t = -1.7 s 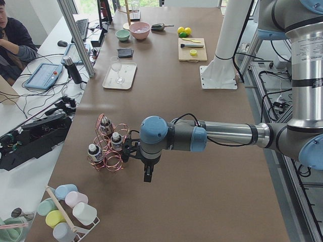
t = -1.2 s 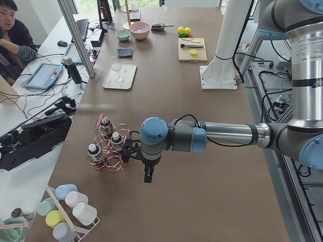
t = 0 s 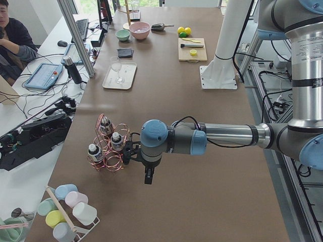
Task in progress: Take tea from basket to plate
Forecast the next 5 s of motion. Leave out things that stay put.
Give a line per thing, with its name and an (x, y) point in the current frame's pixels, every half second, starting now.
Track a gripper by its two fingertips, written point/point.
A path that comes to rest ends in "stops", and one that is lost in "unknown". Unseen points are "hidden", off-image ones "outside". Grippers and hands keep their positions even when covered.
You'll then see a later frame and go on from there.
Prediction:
robot's left gripper: (148, 180)/(151, 160) (147, 179)/(150, 159) (146, 177)/(149, 158) (141, 172)/(148, 153) (128, 161)/(142, 147) (105, 140)/(125, 133) (79, 125)/(101, 123) (83, 119)/(103, 118) (87, 124)/(106, 125) (90, 124)/(108, 125) (101, 126)/(105, 127)

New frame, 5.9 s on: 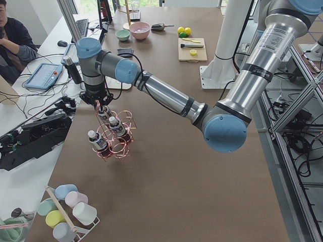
copper wire basket: (114, 134) (124, 113) (134, 92) (145, 76) (156, 69) (159, 67) stops
tea bottle with white cap: (106, 116) (117, 98) (128, 79) (138, 65) (149, 59) (152, 57) stops
tea bottle with white cap: (120, 130) (130, 110) (140, 90) (150, 74) (160, 67) (163, 65) stops
tea bottle with white cap: (100, 144) (112, 122) (123, 100) (135, 83) (146, 76) (150, 73) stops
robot's left gripper: (97, 109)/(102, 109) (100, 87)/(105, 88) (119, 65)/(123, 65) (137, 50)/(141, 50) (150, 45)/(153, 46) (153, 45)/(156, 46) stops
robot's right gripper: (164, 0)/outside (164, 0)/outside (164, 0)/outside (163, 0)/outside (163, 2)/outside (163, 5)/(162, 0) (155, 7)/(154, 2) (149, 17)/(146, 12) (143, 20)/(141, 15) (143, 28)/(141, 24) (151, 37)/(147, 34)

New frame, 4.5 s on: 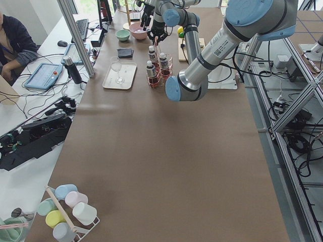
tea bottle with white cap: (152, 57) (152, 57) (152, 57) (152, 57) (152, 57) (152, 57) (152, 57) (153, 57) (153, 56) (149, 50) (145, 43)
robot's right gripper: (144, 29)/(141, 25) (151, 37)/(147, 34) (155, 41)/(151, 39) (156, 42)/(150, 39) (153, 45)/(147, 42) (151, 46)/(145, 42) (151, 47)/(145, 44) (151, 50)/(148, 48) (150, 49)/(148, 47) (147, 43)/(144, 41) (143, 33)/(140, 31)

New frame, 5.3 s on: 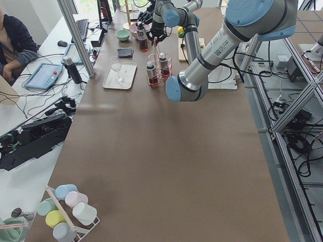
copper wire basket: (159, 67) (155, 68) (150, 69) (145, 70) (126, 84) (123, 109) (121, 129) (119, 146) (117, 150) (112, 152) (110, 153)
tea bottle with white cap: (142, 38) (133, 40) (124, 41) (115, 43) (115, 47) (120, 54) (122, 57) stops
tea bottle with white cap: (164, 65) (159, 66) (155, 67) (149, 68) (131, 82) (129, 106) (126, 126) (124, 143) (122, 147) (118, 149) (116, 150)
tea bottle with white cap: (151, 73) (146, 74) (141, 76) (135, 77) (115, 91) (110, 118) (106, 139) (103, 157) (101, 161) (97, 163) (96, 164)
robot's left gripper: (152, 46)/(155, 46) (152, 46)/(155, 46) (147, 43)/(150, 44) (136, 46)/(139, 47) (120, 58)/(124, 59) (108, 82)/(112, 83) (101, 109)/(106, 110) (100, 125)/(105, 125) (100, 131)/(104, 131) (97, 133)/(102, 133) (97, 135)/(102, 135)
robot's right gripper: (139, 25)/(136, 24) (129, 21)/(127, 19) (119, 25)/(117, 23) (110, 31)/(108, 29) (110, 38)/(109, 36) (115, 44)/(113, 42) (117, 46)/(116, 44) (118, 47)/(117, 44) (121, 46)/(117, 41) (129, 37)/(125, 31) (143, 26)/(141, 20)

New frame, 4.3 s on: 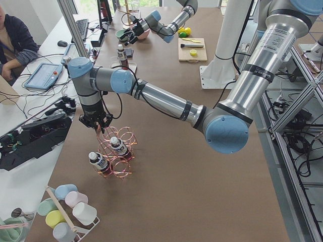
copper wire basket: (116, 152) (108, 153) (114, 154) (115, 154) (114, 153) (113, 153) stops
tea bottle with white cap: (100, 163) (94, 163) (100, 165) (100, 165) (100, 165) (100, 164) (99, 163) (100, 162) stops
robot's left gripper: (99, 132)/(103, 132) (97, 134)/(101, 134) (97, 135)/(102, 135) (96, 135)/(101, 135) (96, 134)/(101, 134) (96, 134)/(101, 134) (95, 132)/(100, 132) (94, 129)/(105, 129) (92, 128)/(112, 129) (105, 146)/(125, 142) (119, 164)/(135, 151)
robot's right gripper: (124, 43)/(120, 37) (139, 31)/(136, 25) (147, 17)/(146, 11) (161, 3)/outside outside (170, 3)/outside (169, 5)/(169, 1) (169, 5)/(170, 1) (169, 3)/outside stops

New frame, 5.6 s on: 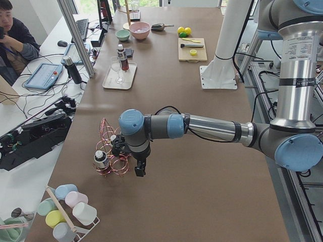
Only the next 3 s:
robot's left gripper: (144, 174)/(148, 155) (153, 175)/(154, 157) (150, 176)/(152, 158) stops

